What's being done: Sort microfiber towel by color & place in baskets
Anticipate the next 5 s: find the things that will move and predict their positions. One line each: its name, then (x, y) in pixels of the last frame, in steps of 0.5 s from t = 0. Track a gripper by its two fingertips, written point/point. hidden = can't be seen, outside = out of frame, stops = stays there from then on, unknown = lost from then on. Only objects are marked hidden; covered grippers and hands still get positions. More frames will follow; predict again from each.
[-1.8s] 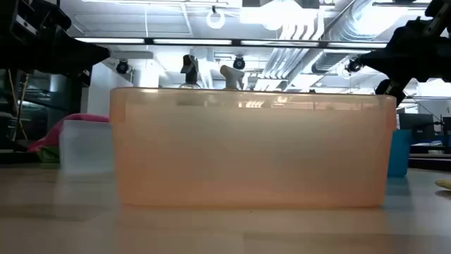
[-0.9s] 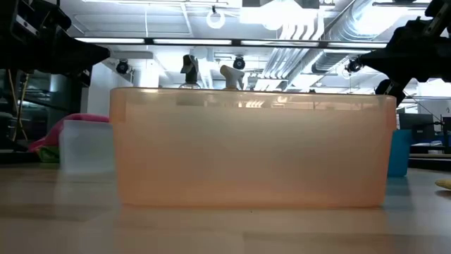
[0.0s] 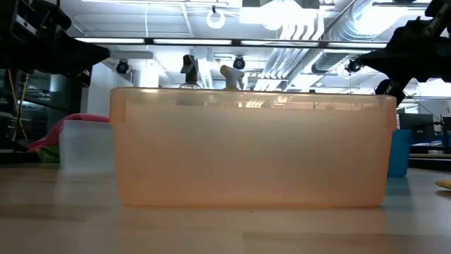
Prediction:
robot's left gripper: (109, 55)/(109, 55) (111, 52)/(111, 52) (112, 48)/(112, 48) (112, 43)/(112, 43) stops
robot's right gripper: (359, 62)/(359, 62) (359, 62)/(359, 62) (360, 62)/(359, 62) (359, 62)/(359, 62) (359, 62)/(359, 62) (359, 62)/(359, 62) (360, 62)/(359, 62) (360, 62)/(359, 62) (356, 63)/(356, 63) (374, 13)/(374, 13) outside

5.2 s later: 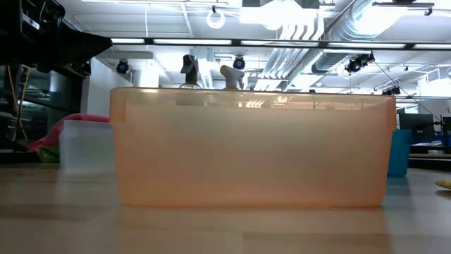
pink microfiber towel A: hidden hidden hidden (383, 72) (337, 75) (344, 77) (363, 101) (349, 111) hidden hidden hidden
robot's left gripper: (112, 44)/(112, 44) (112, 44)/(112, 44) (112, 44)/(112, 44) (112, 44)/(112, 44) (112, 44)/(112, 44) (112, 44)/(112, 44) (112, 44)/(112, 44) (112, 44)/(112, 44) (112, 44)/(112, 44) (112, 44)/(112, 44) (108, 6)/(108, 6)
robot's right gripper: outside outside outside outside (332, 18)/(332, 18) (319, 24)/(319, 24) (350, 45)/(350, 45) (327, 76)/(327, 76) (331, 87)/(339, 94) (306, 38)/(317, 59) (284, 16)/(295, 40)

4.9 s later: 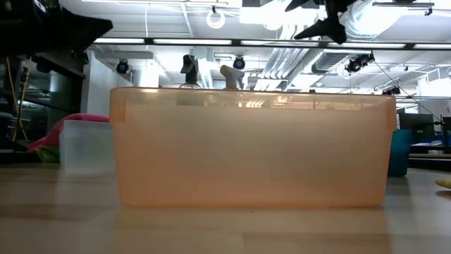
pink microfiber towel B: (79, 131) (79, 131) (79, 131) (79, 131) (79, 131) (84, 124) (111, 90) (153, 41) (236, 24) (308, 29) (347, 66)
robot's left gripper: (112, 23)/(112, 23) (123, 5)/(123, 5) (97, 72)/(97, 72) (92, 96)/(101, 95) (93, 112)/(105, 114) (93, 118)/(102, 120) (101, 95)/(101, 95) outside outside outside (345, 51)/(345, 51)
robot's right gripper: (285, 14)/(295, 39) (281, 25)/(294, 47) (278, 33)/(291, 54) (293, 31)/(305, 53) (294, 34)/(307, 54) (294, 34)/(307, 54) (294, 34)/(306, 55) (284, 19)/(294, 41) outside outside outside

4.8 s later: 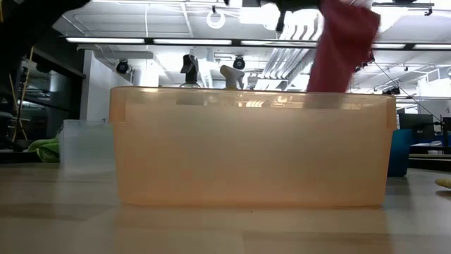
pink microfiber towel B: (340, 51) (358, 88) (377, 125) hidden hidden hidden hidden hidden hidden hidden hidden
blue basket: (366, 152) (366, 152) (366, 152) (366, 152) (365, 152) (364, 152) (352, 152) stops
robot's left gripper: outside (331, 100)/(333, 98) (280, 107)/(286, 104) (256, 46)/(259, 39) outside outside outside outside outside stops
robot's right gripper: outside outside outside (395, 93)/(409, 97) (424, 137)/(424, 137) (397, 146)/(397, 146) (346, 113)/(346, 113) (351, 109)/(351, 109) (349, 144)/(349, 144) (330, 163)/(330, 163) (327, 107)/(327, 107)

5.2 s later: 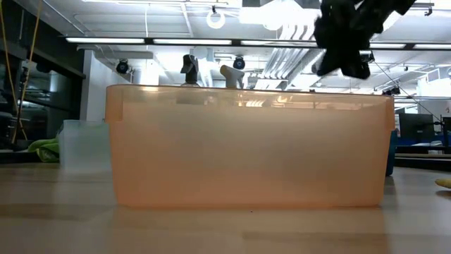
green microfiber towel: (81, 150) (81, 150) (81, 150) (81, 150) (81, 150) (95, 132) (137, 78) (124, 48) (101, 67) (107, 99) (112, 125)
robot's left gripper: outside (161, 50)/(165, 41) (110, 110)/(119, 109) (126, 123)/(137, 123) (123, 134)/(134, 135) (123, 136)/(125, 136) (133, 41)/(133, 41) outside (127, 24)/(127, 24) (125, 35)/(125, 35) (114, 90)/(114, 90)
robot's right gripper: (319, 76)/(319, 76) (292, 33)/(296, 50) (289, 38)/(296, 58) (289, 38)/(297, 58) (291, 40)/(298, 60) stops

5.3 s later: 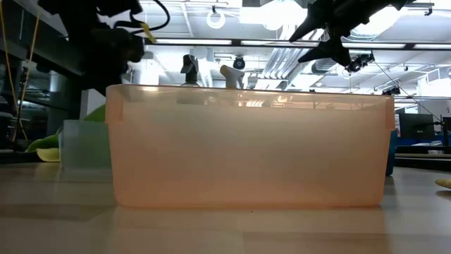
robot's left gripper: (124, 108)/(124, 108) (115, 89)/(118, 84) (97, 87)/(108, 89) (94, 110)/(105, 115) (95, 122)/(107, 127) (134, 91)/(146, 87) (184, 13)/outside outside outside outside outside
robot's right gripper: (290, 43)/(298, 62) (290, 39)/(298, 59) (290, 39)/(298, 59) (290, 39)/(298, 59) (290, 39)/(298, 59) (333, 22)/(337, 53) outside outside outside outside outside

